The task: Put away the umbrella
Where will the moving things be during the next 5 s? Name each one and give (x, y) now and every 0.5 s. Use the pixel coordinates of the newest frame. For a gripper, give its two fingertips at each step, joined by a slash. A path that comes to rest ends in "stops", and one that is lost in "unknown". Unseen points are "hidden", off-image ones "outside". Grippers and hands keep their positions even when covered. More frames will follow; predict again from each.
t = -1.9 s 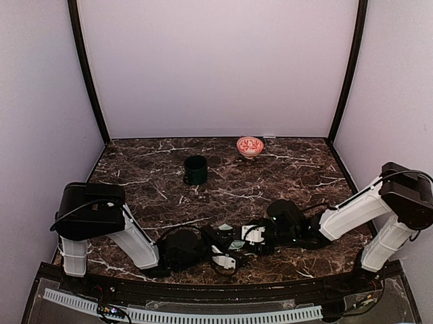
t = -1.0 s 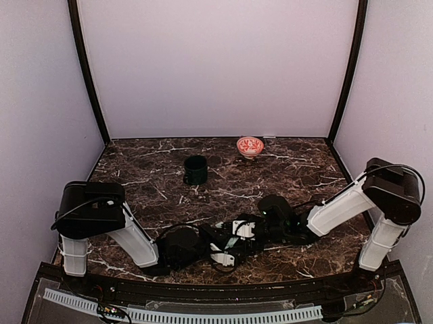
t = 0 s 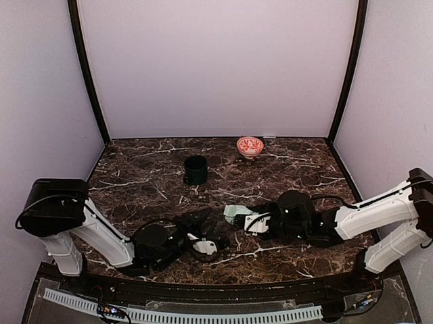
mint green folding umbrella: (257, 216) (264, 190) (264, 174) (264, 174) (265, 168) (265, 142) (260, 138) (258, 142) (258, 139) (259, 140) (262, 139)
robot's left gripper: (211, 209)/(216, 220) (212, 153)/(216, 160) (222, 185)/(225, 197) (220, 177)/(224, 189) (238, 157)/(244, 166) (218, 161)/(224, 168) (223, 128)/(227, 133) (230, 135)/(233, 137) (214, 123)/(216, 126) (238, 161)/(241, 163) (247, 162)/(249, 163)
robot's right gripper: (247, 220)/(248, 208) (253, 189)/(252, 179) (253, 173)/(252, 163) (253, 173)/(252, 163) (252, 174)/(251, 164) (251, 142)/(256, 131) (247, 137)/(252, 128) (246, 142)/(249, 132) (246, 139)/(250, 130) (248, 140)/(250, 131) (251, 140)/(253, 131)

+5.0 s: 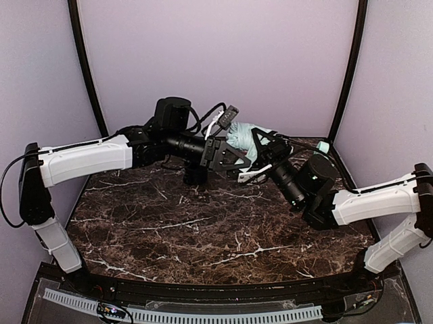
mint green folding umbrella: (262, 139) (262, 138) (262, 135) (261, 138) (257, 144) (251, 145) (248, 174) (247, 205) stops
robot's left gripper: (247, 162)/(249, 163) (251, 162)/(251, 162) (251, 157)/(252, 157) (243, 154)/(243, 153) (235, 159)/(236, 159) (239, 158)/(239, 159) (229, 165)/(229, 165) (225, 199)/(226, 199) (228, 201)/(229, 201) stops
robot's right gripper: (251, 140)/(253, 131) (252, 140)/(253, 131) (251, 135)/(254, 125) (250, 139)/(252, 130) (246, 145)/(248, 135) (237, 144)/(242, 131) (236, 164)/(241, 153) (236, 206)/(243, 199) (236, 207)/(244, 200) (235, 211)/(250, 197) (238, 213)/(251, 191)

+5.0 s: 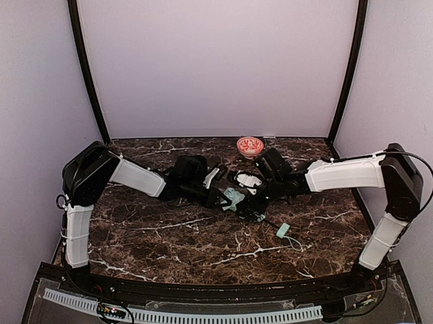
mint green folding umbrella: (247, 206) (247, 205) (241, 196) (237, 187) (234, 175) (232, 164) (231, 158) (231, 155) (230, 156) (230, 155) (227, 162)
robot's left gripper: (229, 203)/(229, 203) (229, 203)/(229, 204) (234, 192)/(234, 192) (228, 189)/(228, 189) (224, 174)/(224, 174) (222, 168)/(222, 168) (221, 164)/(222, 165) (220, 162)/(221, 162) (219, 165)/(219, 166) (222, 162)/(223, 163) (194, 168)/(200, 171)
robot's right gripper: (238, 213)/(251, 191) (247, 215)/(251, 207) (241, 203)/(243, 201) (238, 195)/(240, 194) (237, 179)/(238, 179) (232, 174)/(233, 174) (232, 172)/(233, 170) (234, 166)/(235, 164) (233, 168)/(234, 165) (235, 167)/(237, 163) (233, 178)/(232, 173)

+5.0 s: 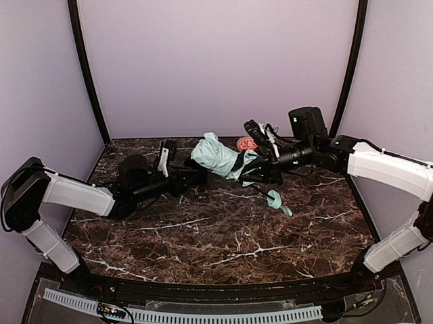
mint green folding umbrella: (227, 163) (233, 190) (234, 226) (234, 229) (233, 229) (232, 228) (232, 228) (232, 228) (233, 215) (267, 104) (278, 124)
robot's left gripper: (192, 169)/(198, 172) (178, 162)/(190, 171) (190, 193)/(199, 207) (200, 200)/(208, 215) (199, 202)/(207, 217) (181, 186)/(195, 200) (159, 182)/(176, 192) (160, 183)/(176, 193) (160, 182)/(176, 193) (158, 180)/(175, 191) (160, 177)/(177, 187)
robot's right gripper: (235, 176)/(235, 171) (239, 196)/(240, 192) (238, 230)/(239, 208) (233, 209)/(236, 200) (229, 230)/(233, 219) (214, 213)/(223, 187) (223, 244)/(226, 221) (219, 239)/(222, 220) (215, 225)/(217, 214) (254, 85)/(264, 76) (261, 130)/(271, 122)

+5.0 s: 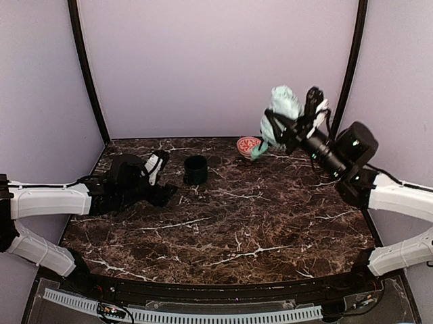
mint green folding umbrella: (279, 119) (267, 194) (265, 136) (245, 172) (232, 160) (227, 148) (223, 150) (222, 153) (222, 163) (226, 175) (225, 188)
robot's left gripper: (159, 177)/(176, 188) (164, 172)/(181, 183) (164, 174)/(180, 185) (165, 176)/(181, 187) (198, 175)/(204, 200) (216, 167)/(219, 188) (220, 157)/(224, 185) (224, 158)/(227, 169) (215, 164)/(224, 169) (222, 181)/(233, 182) (218, 198)/(232, 197)
robot's right gripper: (265, 113)/(275, 105) (258, 193)/(266, 186) (253, 130)/(265, 127) (232, 184)/(241, 181) (221, 152)/(215, 142) (219, 149)/(211, 137) (212, 154)/(207, 142) (210, 156)/(206, 142) (236, 127)/(247, 111) (258, 139)/(281, 131) (261, 147)/(285, 138)

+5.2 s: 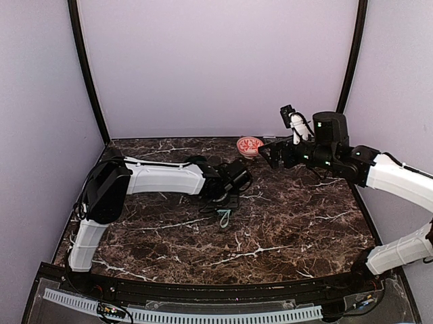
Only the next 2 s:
robot's left gripper: (215, 202)/(233, 201) (215, 196)/(242, 195) (202, 166)/(231, 167) (112, 154)/(138, 148) (92, 172)/(117, 168)
robot's right gripper: (260, 149)/(284, 140) (258, 151)/(282, 142) (274, 146)/(297, 142) (334, 163)/(355, 171) (340, 179)/(362, 187)

